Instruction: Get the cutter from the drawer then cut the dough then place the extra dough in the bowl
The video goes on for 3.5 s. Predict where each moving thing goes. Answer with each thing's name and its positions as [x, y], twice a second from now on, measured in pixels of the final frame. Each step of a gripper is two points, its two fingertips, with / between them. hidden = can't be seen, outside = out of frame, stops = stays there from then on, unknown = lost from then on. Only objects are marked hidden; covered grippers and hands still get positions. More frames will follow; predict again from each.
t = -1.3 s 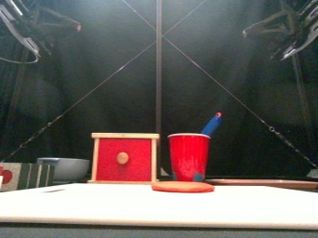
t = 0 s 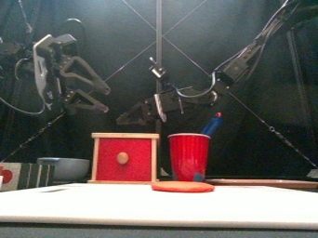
left gripper: [109, 91]/[107, 110] [121, 126]/[109, 142] [128, 145]/[112, 161] [132, 154]/[115, 170] [132, 156]/[121, 168] [132, 157]/[123, 167] [132, 158]/[122, 168] [131, 159]/[121, 169]
right gripper: [117, 121]/[120, 123] [119, 130]/[122, 131] [120, 133]/[123, 134] [120, 133]/[123, 134] [119, 133]/[122, 134] [117, 133]/[120, 134] [113, 132]/[116, 133] [109, 132]/[112, 133]

